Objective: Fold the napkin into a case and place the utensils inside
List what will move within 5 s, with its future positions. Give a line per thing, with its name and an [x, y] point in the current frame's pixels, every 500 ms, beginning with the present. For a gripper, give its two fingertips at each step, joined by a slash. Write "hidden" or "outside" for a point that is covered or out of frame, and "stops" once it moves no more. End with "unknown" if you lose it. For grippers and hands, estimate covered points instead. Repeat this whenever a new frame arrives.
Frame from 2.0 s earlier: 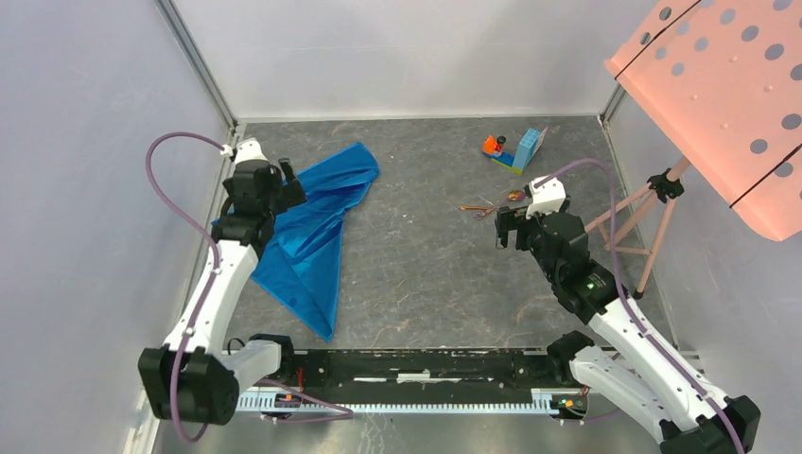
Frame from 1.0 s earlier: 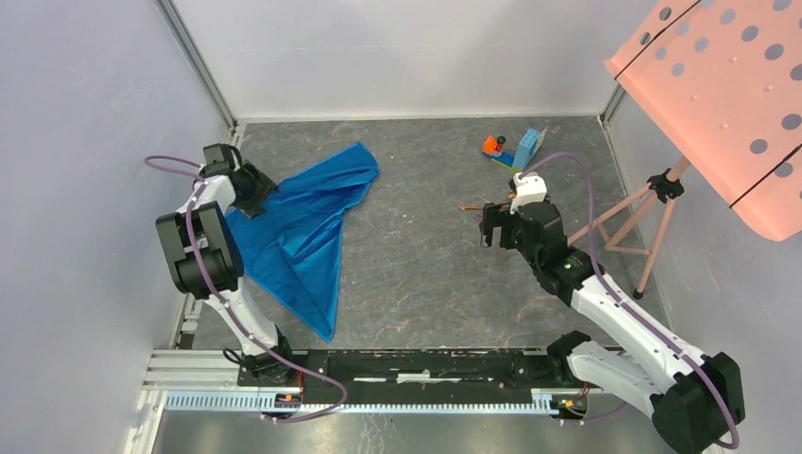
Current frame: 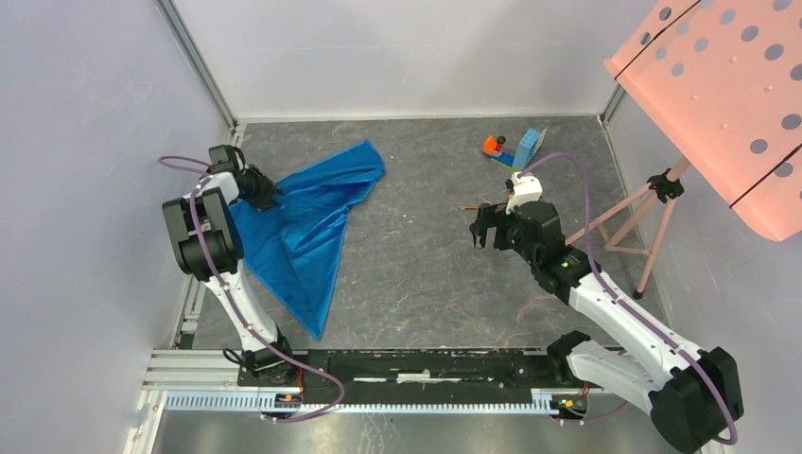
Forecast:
blue cloth napkin: [301, 231] [305, 231] [306, 231] [306, 231] [308, 232] [376, 242] stops
robot's left gripper: [279, 202]/[286, 193] [324, 198]/[324, 198] [301, 175]/[317, 162] [290, 171]/[310, 156] [286, 169]/[307, 153] [287, 177]/[315, 160] [279, 222]/[310, 205] [298, 252]/[324, 233] [298, 248]/[325, 230] [302, 243]/[327, 223] [311, 243]/[332, 221]
robot's right gripper: [473, 225]/[506, 220] [468, 234]/[500, 230] [398, 234]/[427, 230] [330, 197]/[356, 202] [352, 210]/[352, 210] [423, 223]/[429, 220] [388, 215]/[411, 199] [353, 212]/[367, 200] [348, 219]/[362, 208] [353, 219]/[357, 215] [356, 208]/[356, 208]

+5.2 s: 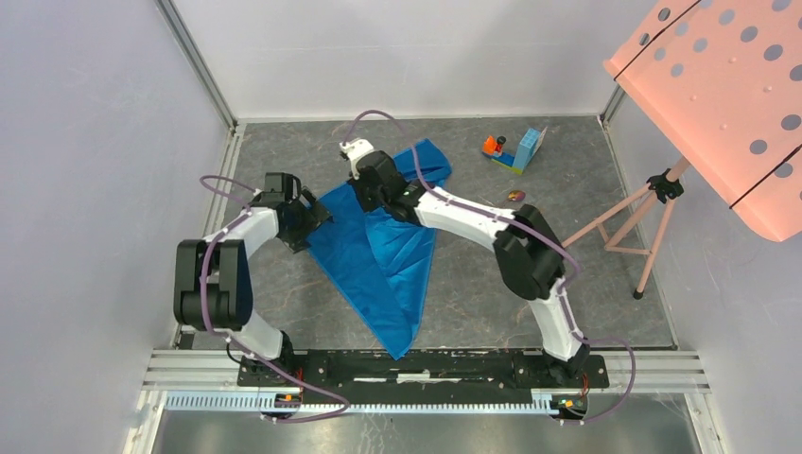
blue cloth napkin: [378, 240] [360, 222] [368, 229] [372, 229] [373, 228] [373, 226] [373, 226] [373, 226] [375, 224] [382, 214] [382, 211]
robot's left gripper: [310, 243]/[331, 221] [294, 202]/[315, 181] [300, 193]/[328, 176] [341, 241]/[368, 226] [346, 230]/[372, 214] [347, 228]/[372, 212] [347, 228]/[372, 212] [347, 228]/[372, 212] [347, 228]/[372, 212] [356, 206]/[381, 191] [314, 256]/[339, 239]
robot's right gripper: [362, 193]/[362, 193] [446, 210]/[446, 210] [467, 268]/[467, 268] [463, 270]/[489, 266] [469, 272]/[487, 274] [467, 276]/[484, 280] [476, 274]/[484, 277] [469, 276]/[487, 281] [476, 277]/[478, 278] [478, 268]/[478, 268] [478, 246]/[478, 246]

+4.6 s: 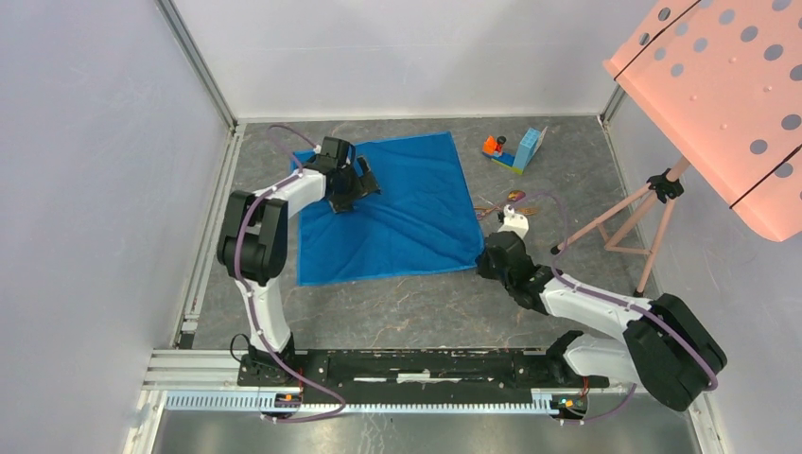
blue cloth napkin: [385, 211] [381, 211] [381, 211] [381, 211] [369, 216] [356, 221] [350, 223] [356, 218] [361, 213] [362, 208] [342, 172]
robot's left gripper: [354, 207]/[379, 192] [301, 289]/[319, 274] [293, 297]/[305, 284] [298, 294]/[309, 283] [306, 286]/[306, 286] [283, 235]/[283, 235] [191, 216]/[191, 216] [248, 141]/[248, 141] [271, 149]/[271, 149] [273, 147]/[273, 147] [188, 124]/[188, 124]
robot's right gripper: [479, 258]/[479, 258] [476, 247]/[476, 247] [474, 246]/[474, 246] [475, 246]/[475, 246] [475, 246]/[475, 246] [457, 221]/[457, 221] [503, 193]/[503, 193] [458, 144]/[458, 144] [439, 139]/[439, 139] [425, 139]/[425, 139] [490, 107]/[490, 107]

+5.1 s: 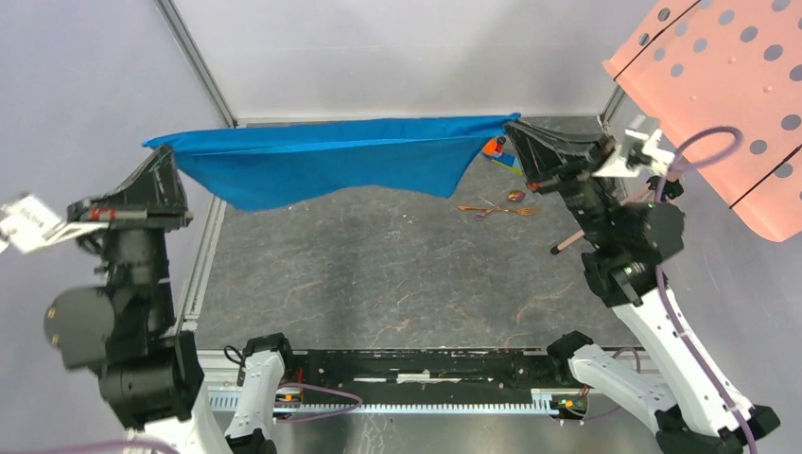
blue cloth napkin: [335, 158] [342, 231] [353, 226] [365, 220] [374, 220] [376, 230] [376, 237] [375, 242] [373, 247] stops
robot's left gripper: [164, 139]/[164, 139] [171, 144]/[171, 144] [253, 142]/[253, 142] [279, 159]/[279, 159] [292, 219]/[292, 219] [293, 246]/[293, 246] [291, 267]/[291, 267] [283, 268]/[283, 268] [283, 291]/[283, 291] [284, 297]/[284, 297] [266, 298]/[279, 278]
robot's right gripper: [508, 116]/[508, 116] [498, 125]/[498, 125] [447, 142]/[447, 142] [426, 143]/[426, 143] [447, 187]/[447, 187] [452, 217]/[452, 217] [459, 242]/[459, 242] [459, 239]/[459, 239] [461, 256]/[461, 256] [461, 269]/[461, 269] [458, 265]/[470, 262]

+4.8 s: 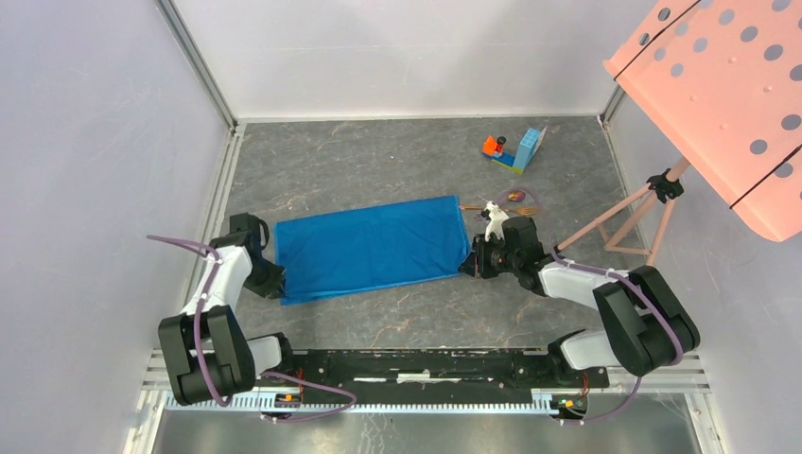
robot's left gripper: [278, 296]/[281, 293] [263, 260]/[285, 234] [256, 230]/[277, 210] [262, 229]/[276, 216] [263, 227]/[277, 213] [268, 228]/[278, 218] [275, 227]/[278, 224] [275, 221]/[275, 221] [275, 220]/[275, 220] [272, 224]/[277, 218] [292, 216]/[317, 202]
robot's right gripper: [459, 268]/[462, 267] [449, 233]/[470, 226] [448, 193]/[461, 191] [448, 199]/[457, 198] [450, 202]/[458, 201] [449, 204]/[457, 202] [451, 203]/[453, 202] [448, 195]/[448, 195] [444, 179]/[444, 179] [445, 172]/[455, 174] [467, 223]/[478, 223]

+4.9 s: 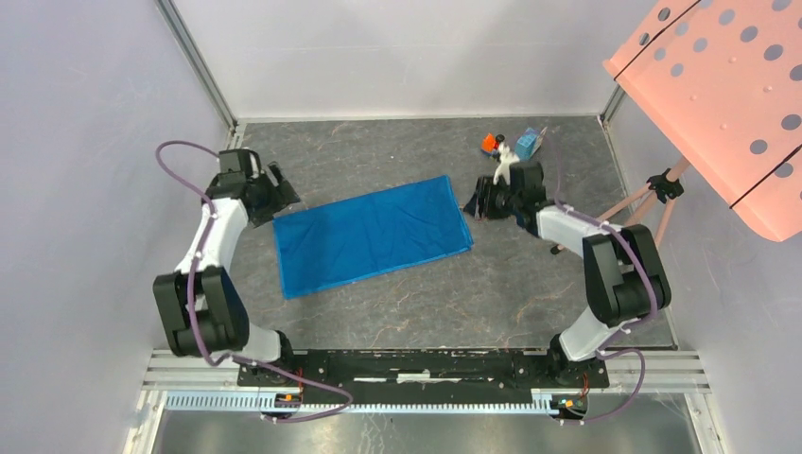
blue cloth napkin: [372, 238] [362, 239] [356, 245] [353, 248] [353, 248] [353, 248] [354, 248] [355, 246] [355, 246] [357, 246] [365, 248]
robot's left gripper: [275, 216]/[300, 200] [349, 247]/[376, 240] [374, 274]/[401, 271] [383, 281]/[410, 278] [383, 281]/[410, 278] [383, 281]/[410, 278] [383, 279]/[410, 276] [382, 281]/[409, 278] [339, 250]/[365, 235] [299, 250]/[318, 225] [294, 237]/[313, 212]
robot's right gripper: [466, 209]/[479, 209] [459, 248]/[460, 248] [451, 246]/[463, 245] [449, 223]/[455, 223] [446, 224]/[450, 224] [443, 230]/[448, 230] [442, 224]/[442, 224] [444, 217]/[446, 218] [440, 234]/[452, 231] [434, 289]/[441, 285] [434, 251]/[450, 244]

